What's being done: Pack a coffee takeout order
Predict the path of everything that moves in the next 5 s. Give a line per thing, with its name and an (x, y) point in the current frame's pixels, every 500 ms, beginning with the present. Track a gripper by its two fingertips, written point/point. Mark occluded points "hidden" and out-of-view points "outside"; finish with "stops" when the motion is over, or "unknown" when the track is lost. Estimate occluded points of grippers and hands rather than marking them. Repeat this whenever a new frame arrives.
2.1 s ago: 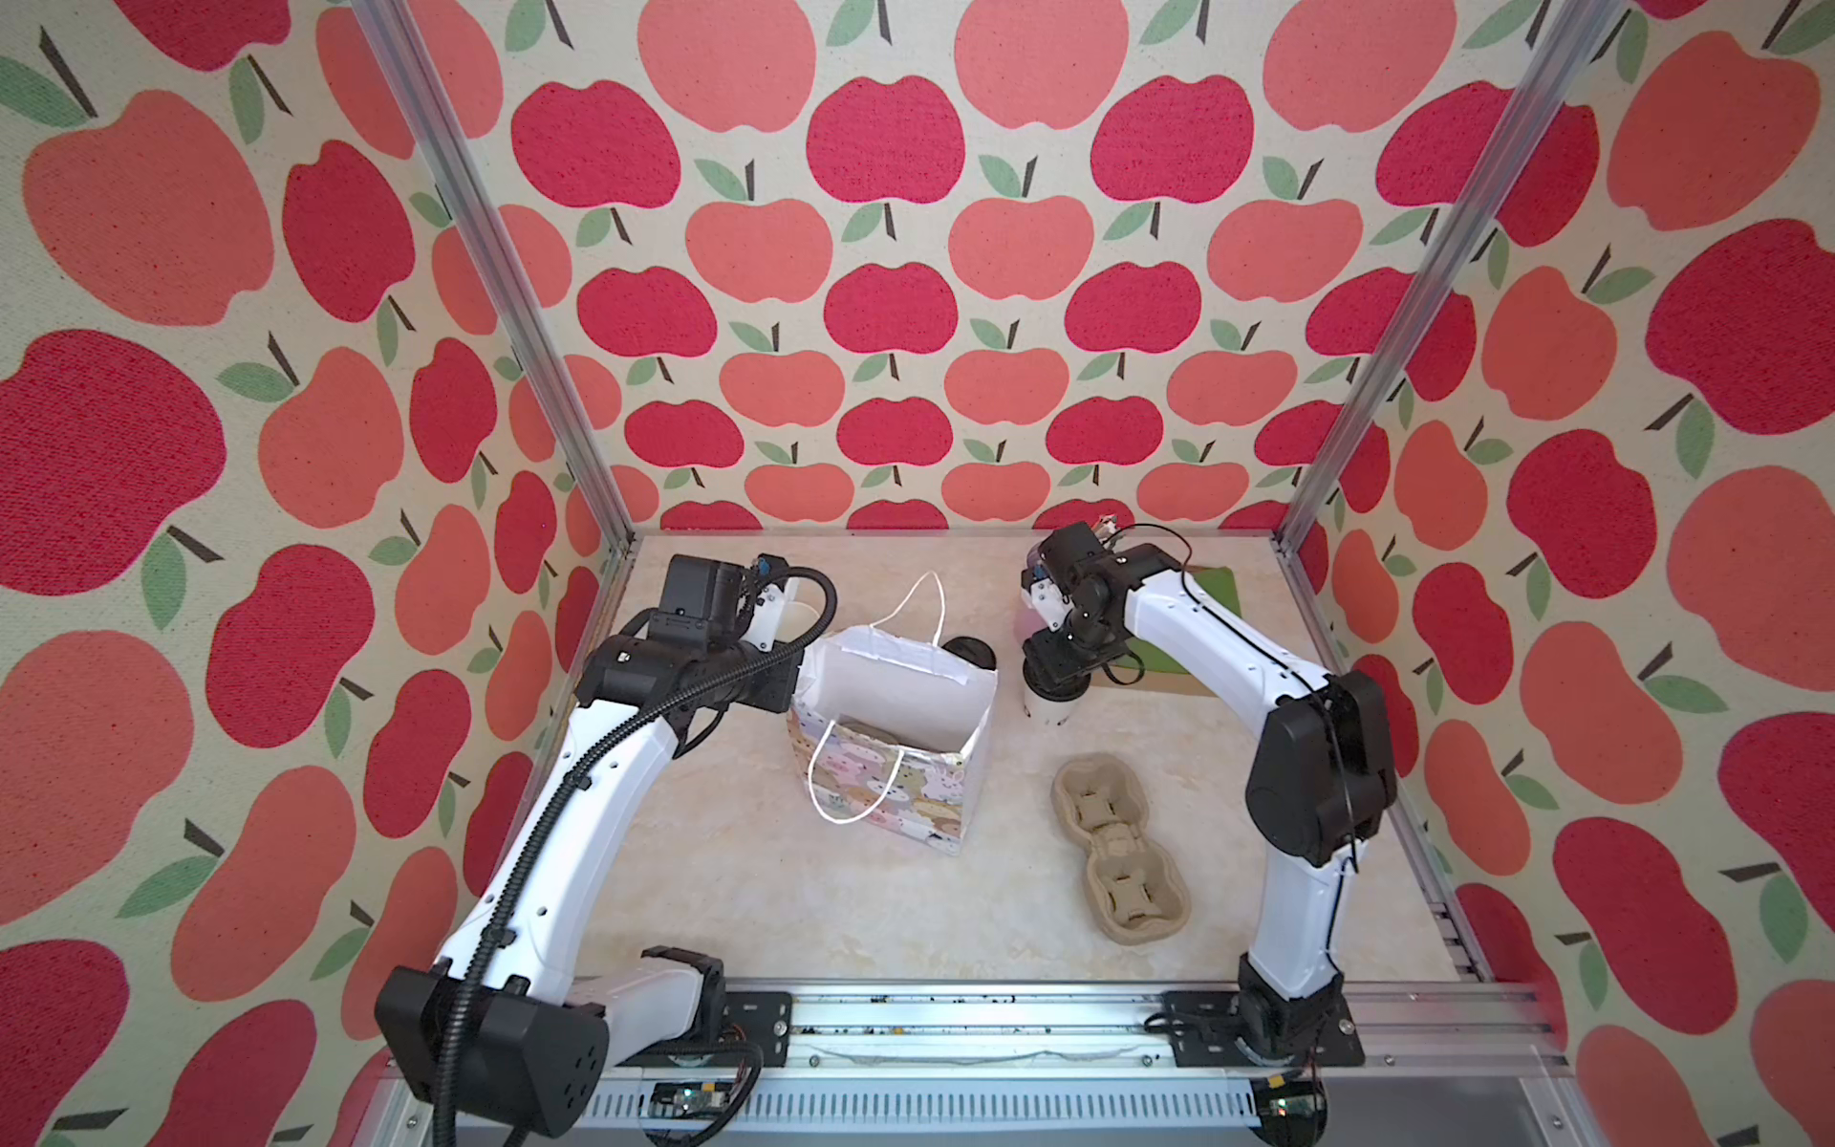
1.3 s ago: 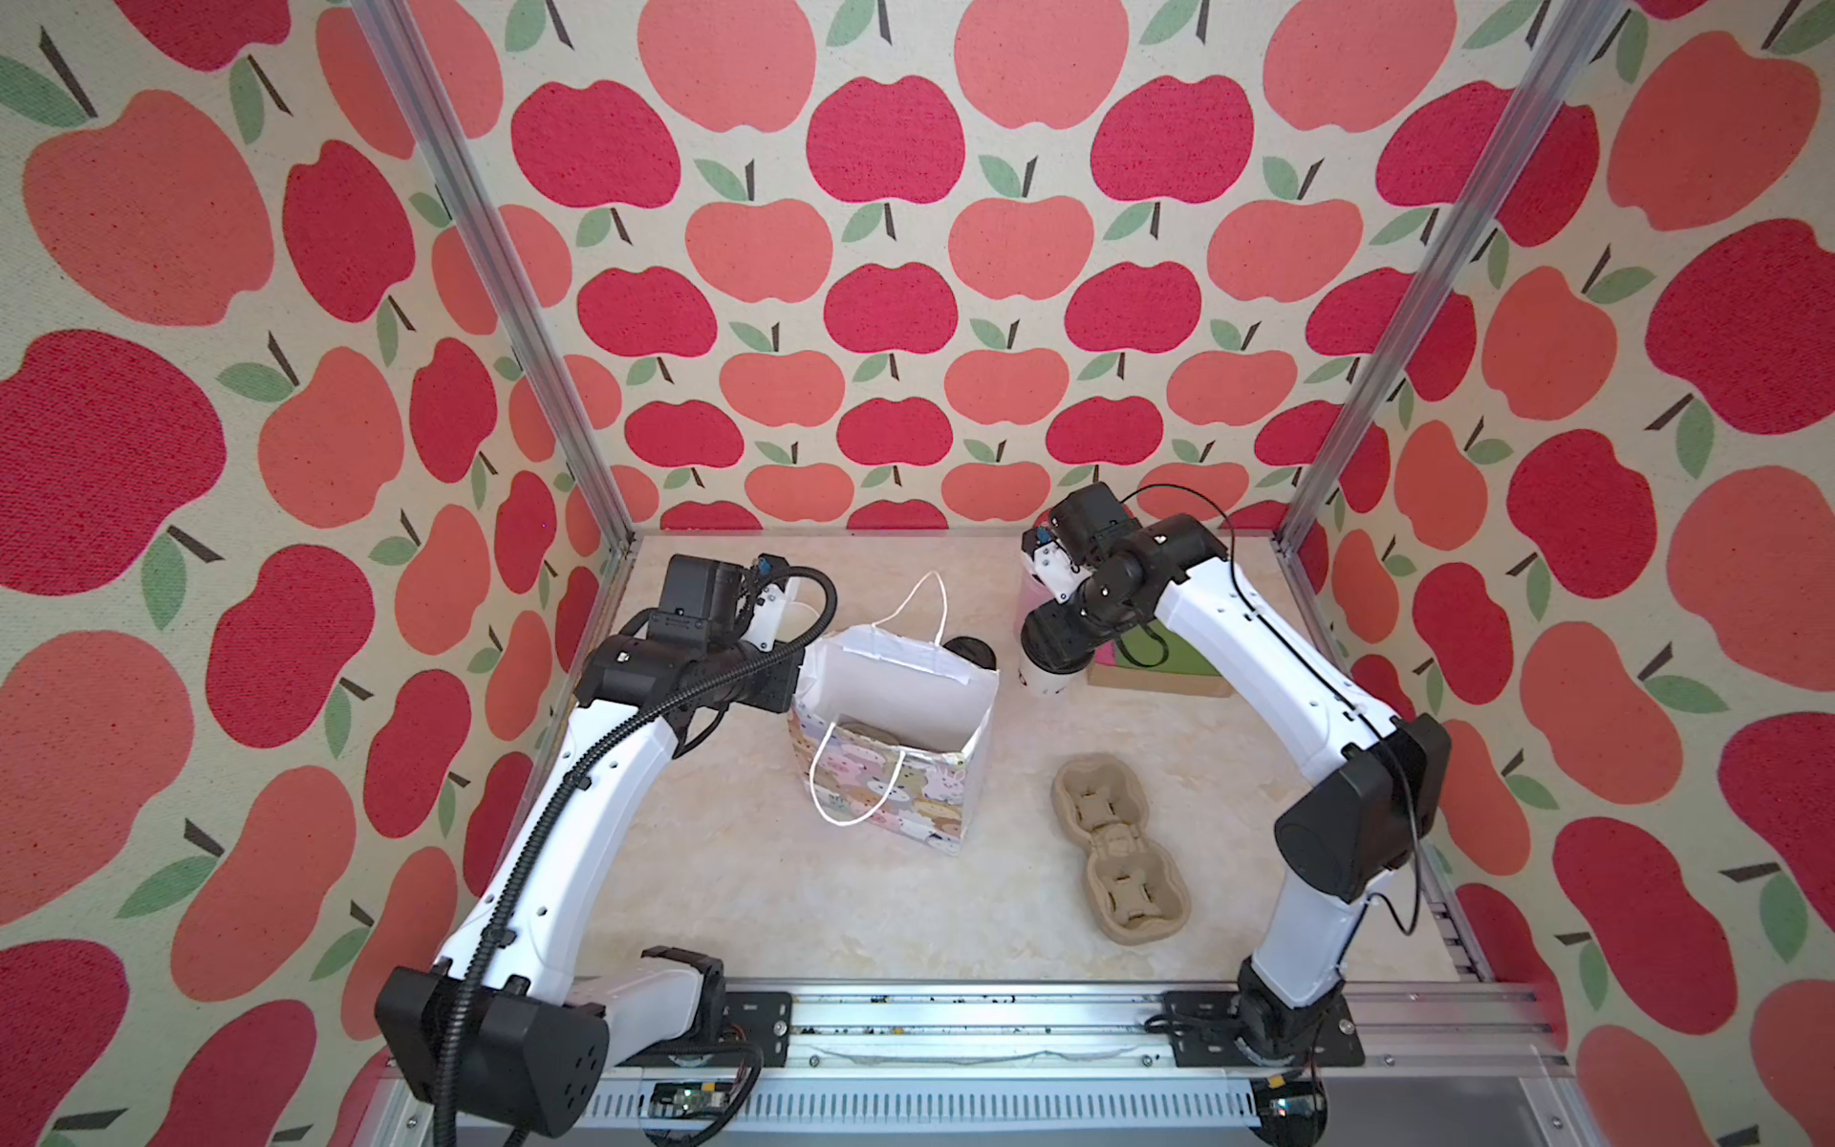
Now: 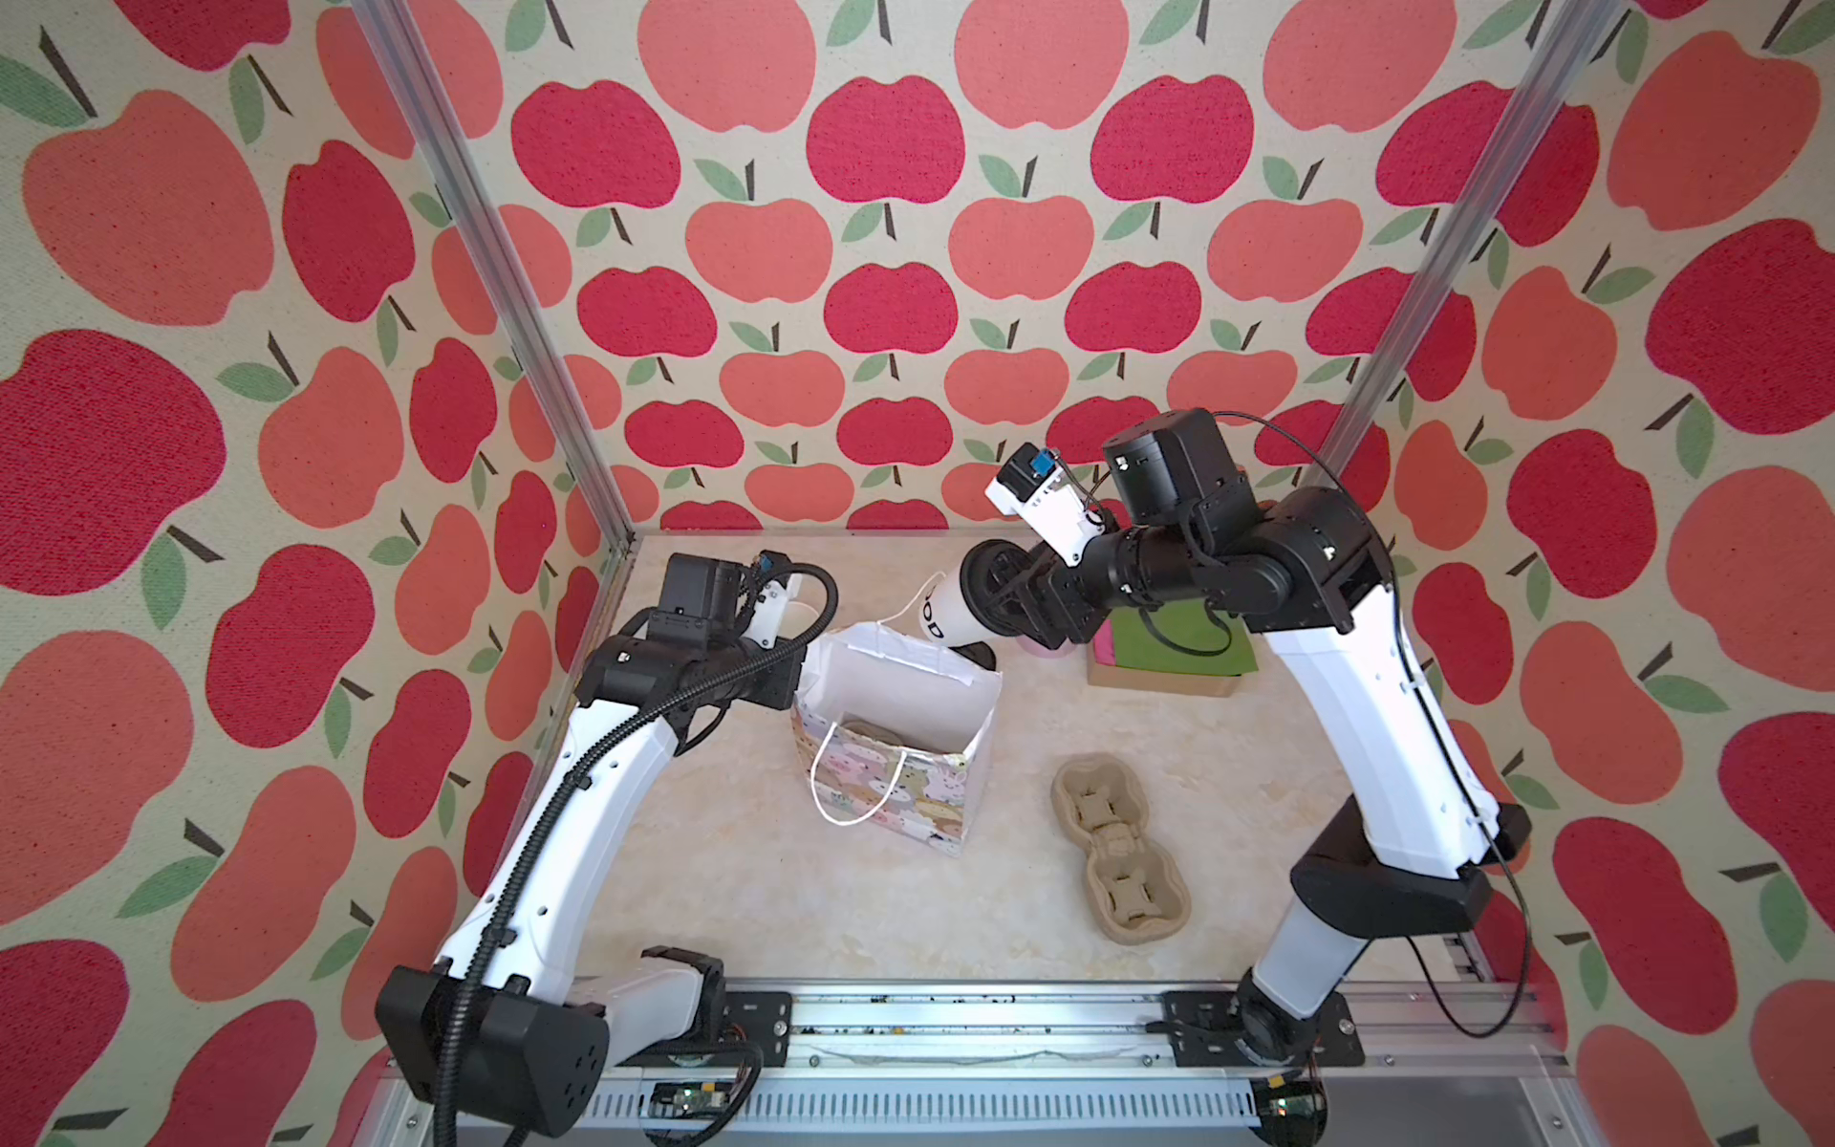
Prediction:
white coffee cup with black lid: (966, 599) (900, 674) (909, 720) (915, 737) hidden hidden hidden hidden hidden hidden (904, 707)
robot's right gripper: (987, 610)/(1025, 567) (913, 675)/(943, 628) (907, 714)/(935, 670) (913, 737)/(940, 693) (915, 748)/(941, 705) (919, 761)/(944, 719) (921, 768)/(945, 726) (921, 770)/(945, 727) (919, 769)/(943, 727) (905, 741)/(930, 697) (902, 703)/(929, 657)

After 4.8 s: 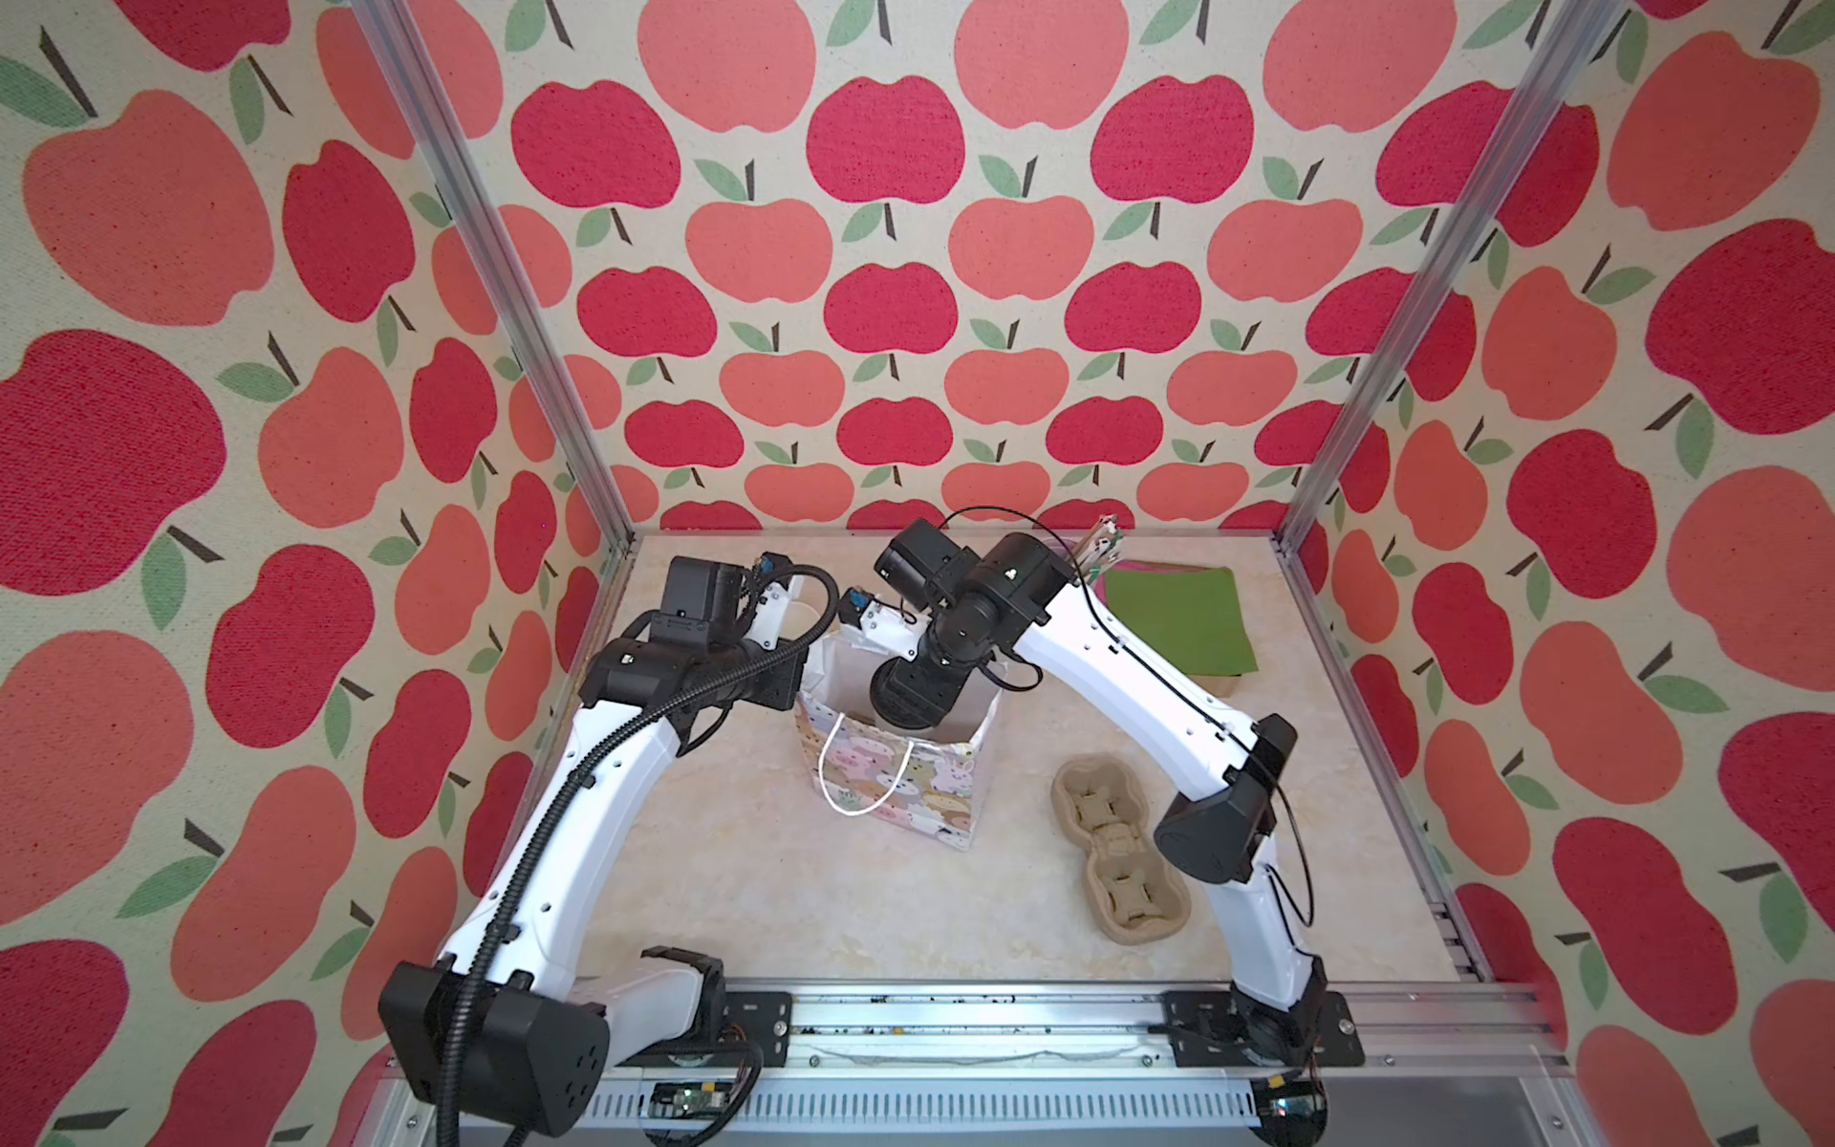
robot's right gripper: (899, 714)/(925, 669) (913, 687)/(941, 638) (920, 712)/(946, 664) (927, 760)/(950, 715) (927, 780)/(948, 737) stops

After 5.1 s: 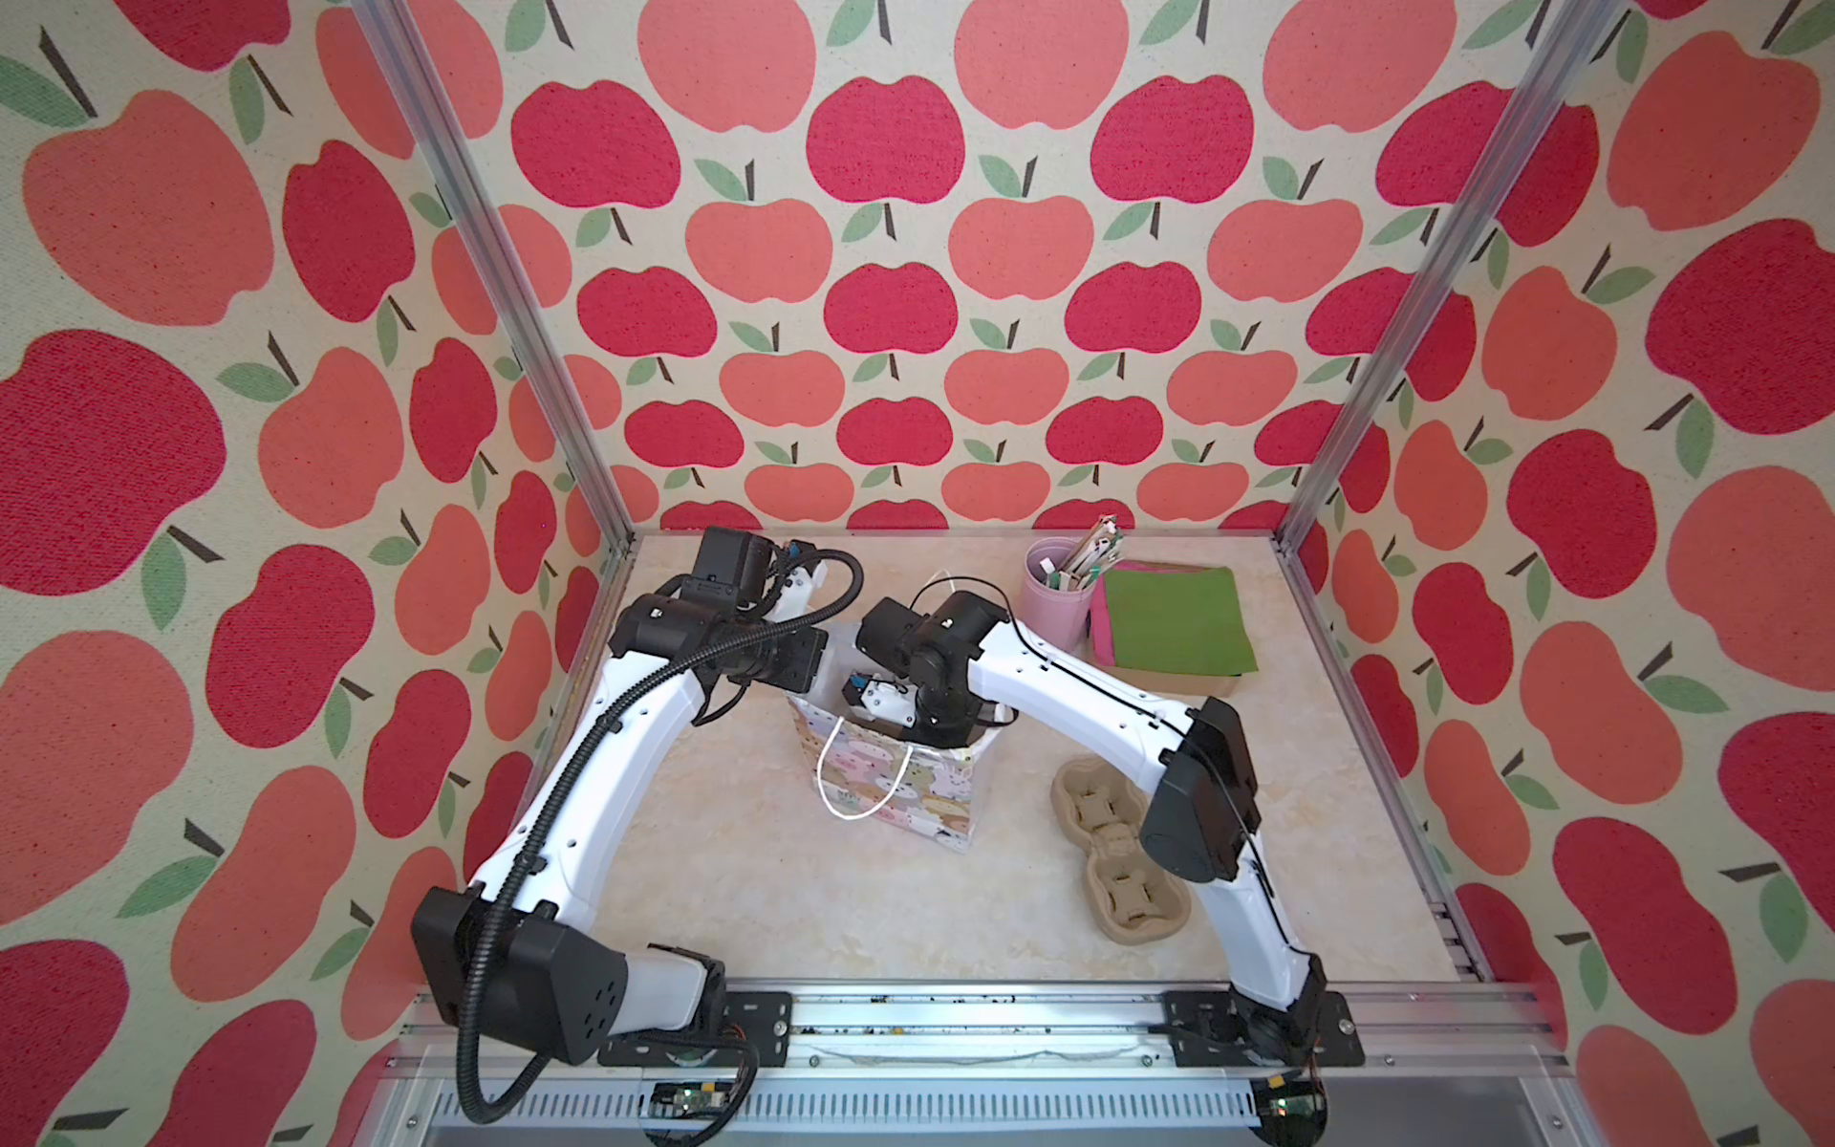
robot's right gripper: (923, 784)/(944, 740) (923, 784)/(944, 740) (920, 783)/(942, 737) (911, 783)/(937, 728) (901, 784)/(933, 718) (886, 764)/(921, 699) (880, 750)/(918, 684) (871, 726)/(914, 676) (874, 699)/(918, 644) (934, 654)/(979, 606) (1054, 579)/(1099, 563)

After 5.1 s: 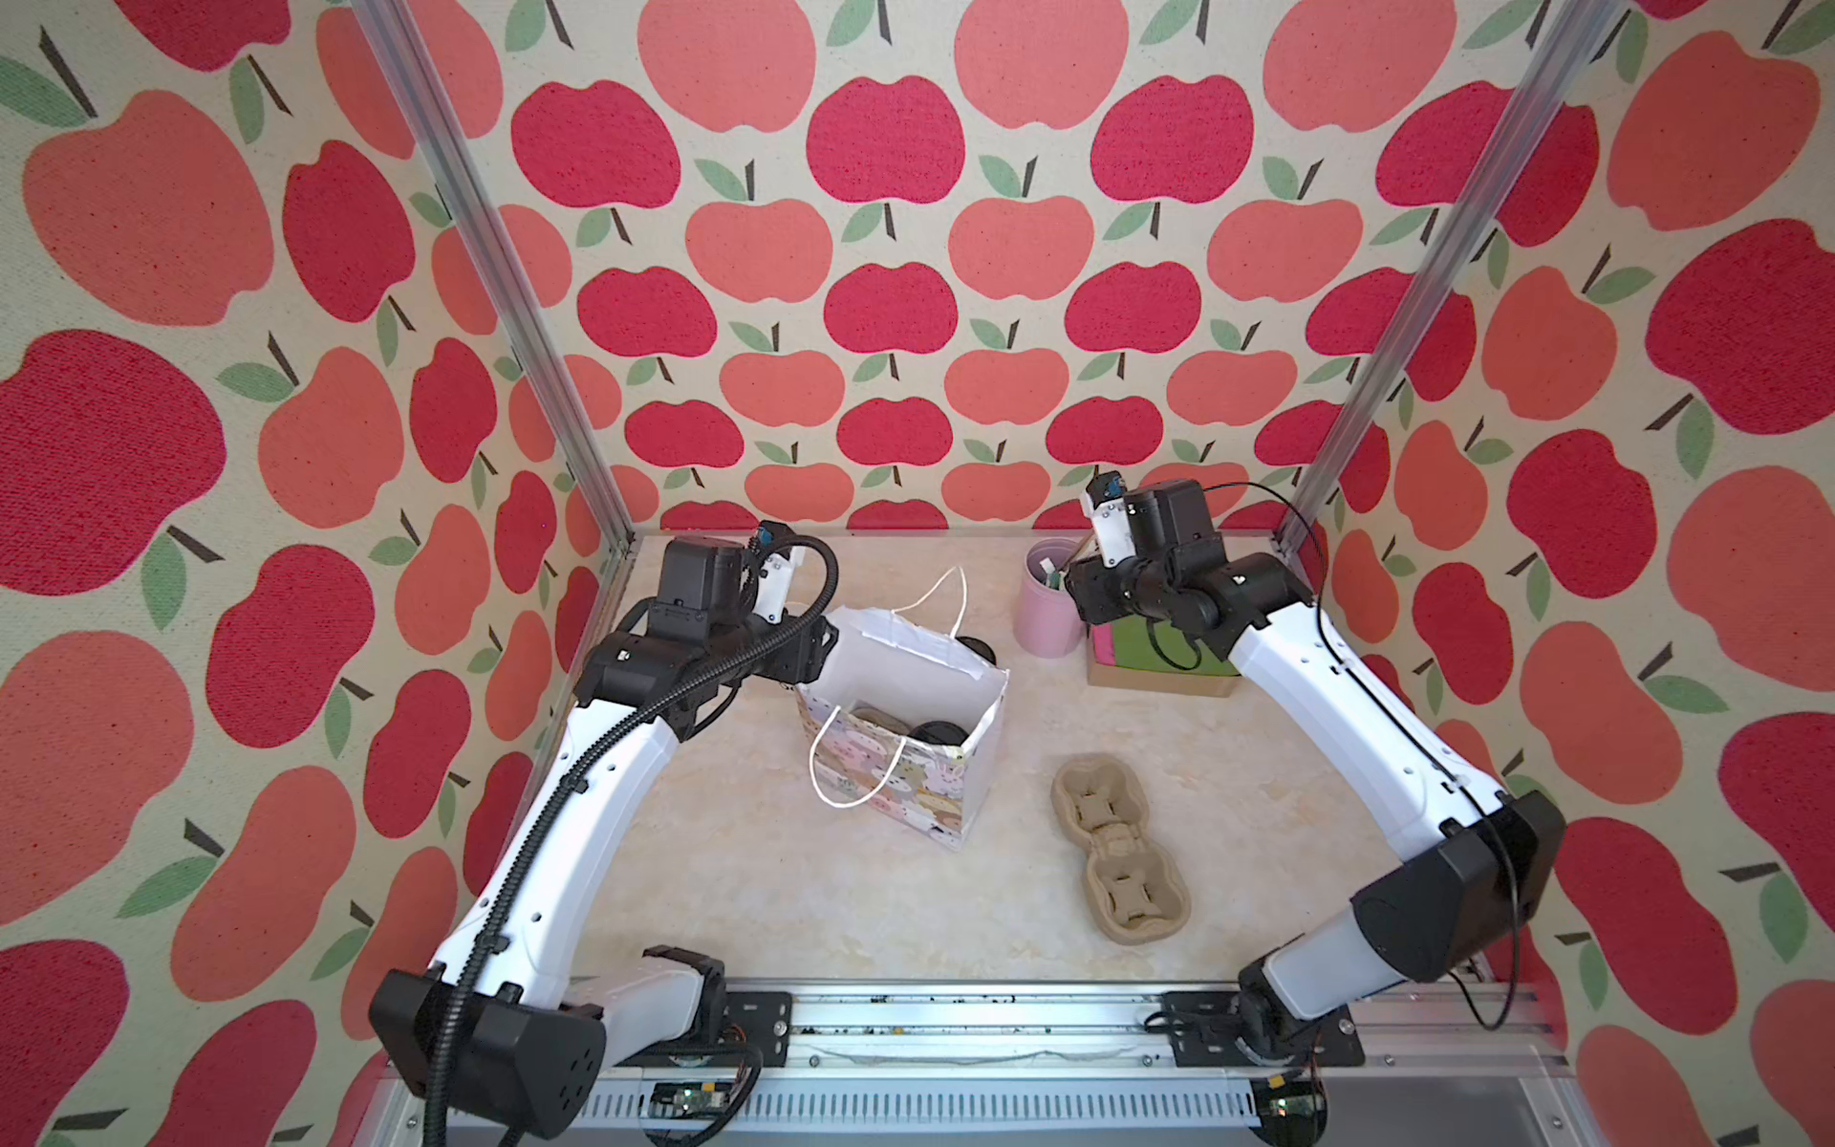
robot's right gripper: (1066, 582)/(1106, 571) (1072, 590)/(1099, 588) (1069, 581)/(1088, 581) (1072, 574)/(1077, 574) (1083, 561)/(1085, 561) (1088, 573)/(1093, 572) (1076, 580)/(1104, 578) (1078, 574)/(1097, 574) (1069, 562)/(1091, 565) (1055, 555)/(1081, 560) (1043, 567)/(1065, 568)

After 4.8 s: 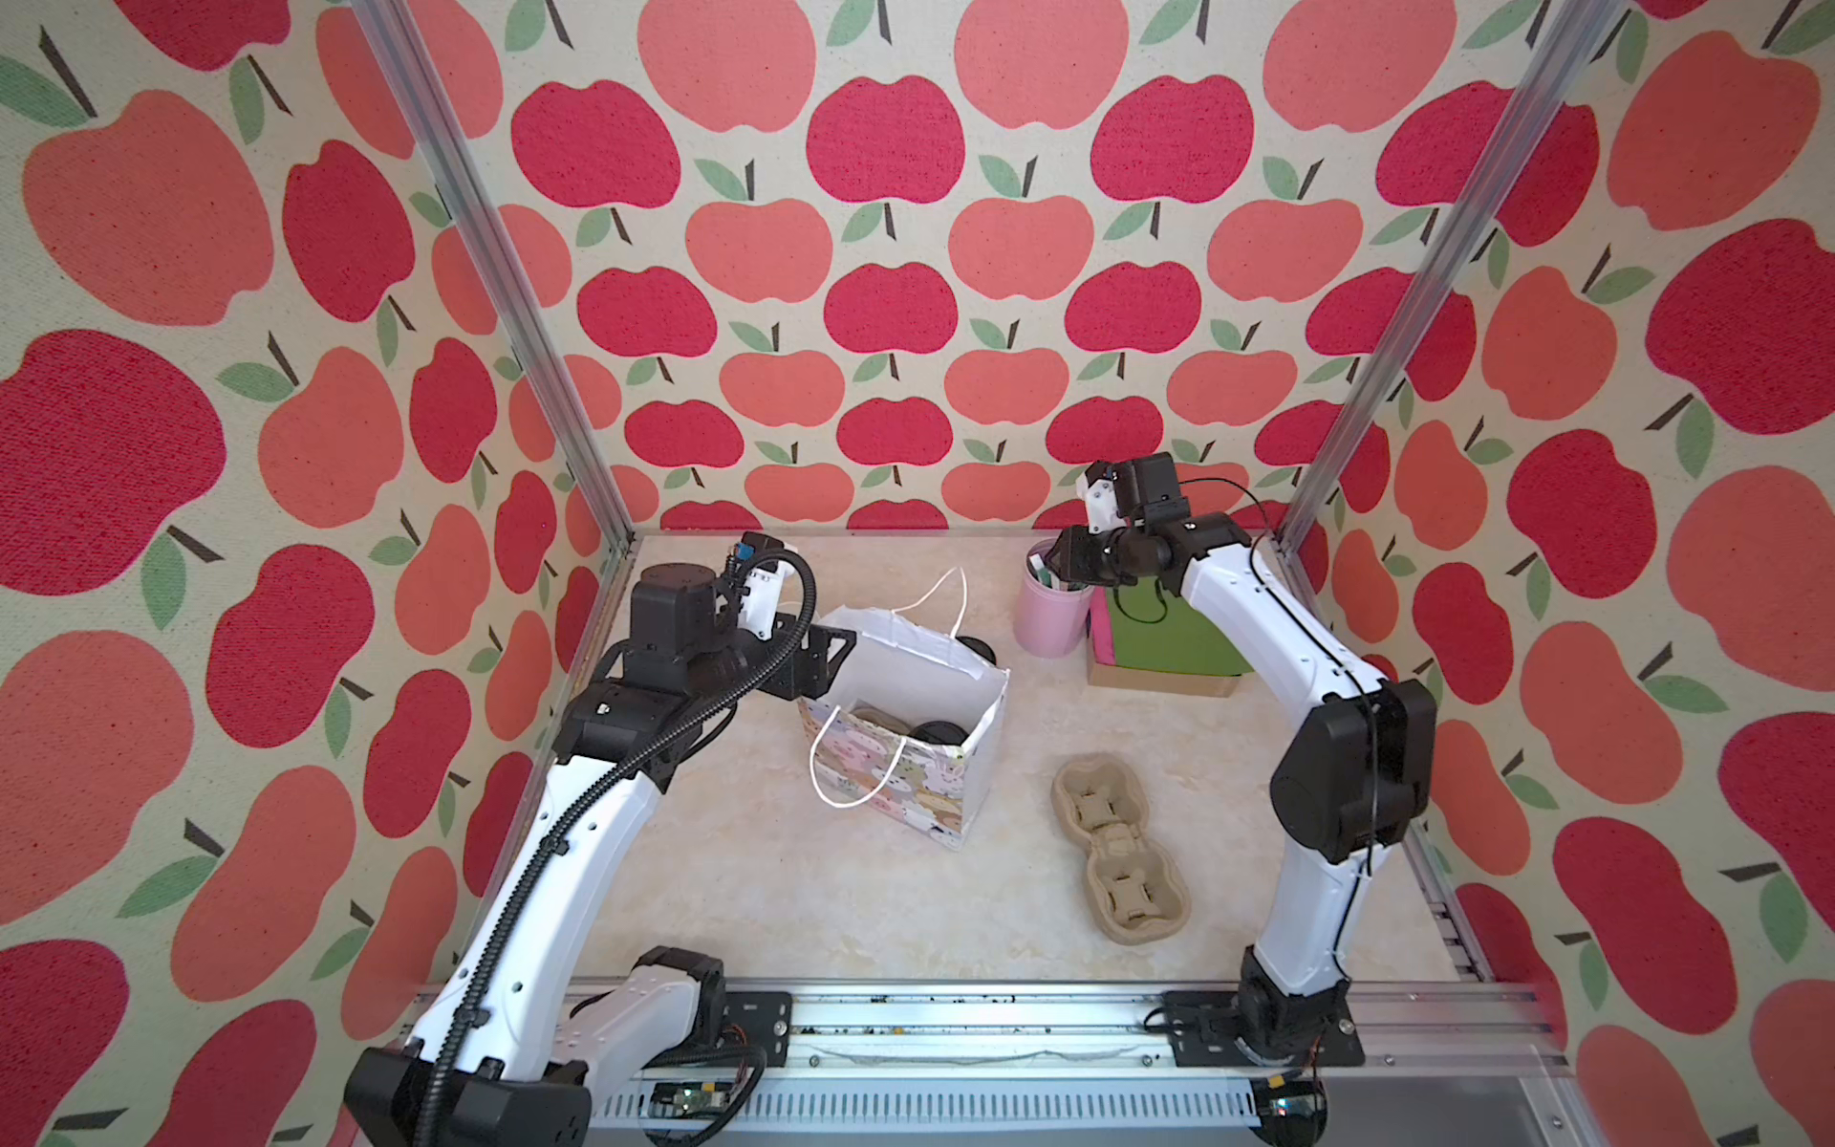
white paper-wrapped straw: (1069, 573) (1069, 573) (1069, 573) (1069, 573) (1072, 573) (1084, 568) (1087, 545) (1104, 479) (986, 525) (926, 599) (910, 646)
robot's left gripper: (796, 621)/(853, 637) (795, 621)/(853, 637) (796, 621)/(854, 637) (798, 622)/(855, 638) (803, 623)/(860, 639) (804, 624)/(861, 639) (805, 624)/(862, 640) (795, 618)/(854, 635) (766, 607)/(831, 618) stops
robot's right gripper: (1045, 560)/(1068, 563) (1056, 572)/(1066, 572) (1068, 561)/(1075, 560) (1070, 555)/(1073, 555) (1077, 549)/(1079, 548) (1104, 514)/(1106, 513) (1117, 493)/(1120, 492) (1130, 474)/(1133, 473) (1038, 517)/(1041, 516) (975, 583)/(977, 581) (955, 626)/(956, 624)

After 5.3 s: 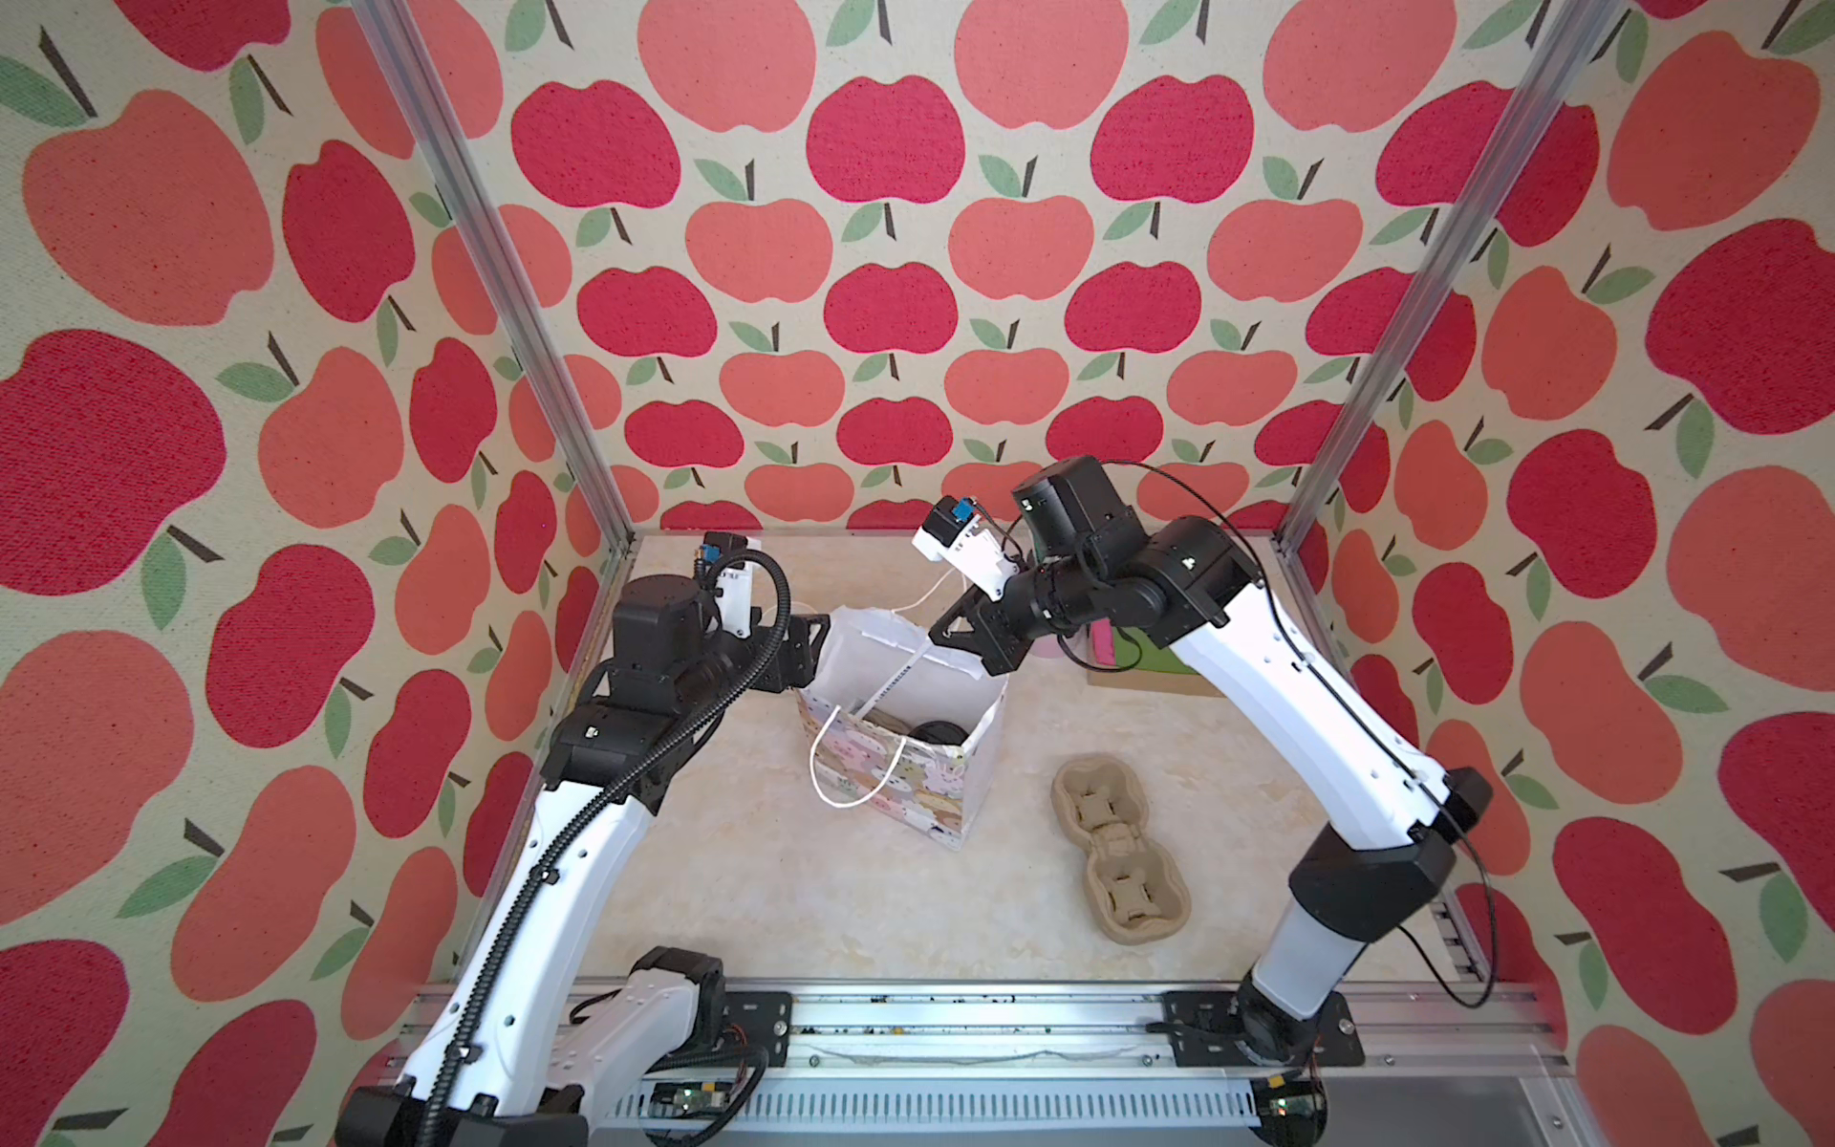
white paper-wrapped straw: (900, 674) (891, 705) (889, 734) (905, 731) (920, 725) stops
robot's right gripper: (932, 639)/(934, 637) (902, 676)/(904, 674) (894, 700)/(896, 698) (882, 703)/(906, 670) (967, 601)/(1011, 556) (1212, 570)/(1273, 589) (1256, 628)/(1297, 673) (1247, 647)/(1264, 673) (1249, 657)/(1250, 659) (1215, 636)/(1218, 638) (1160, 624)/(1162, 625)

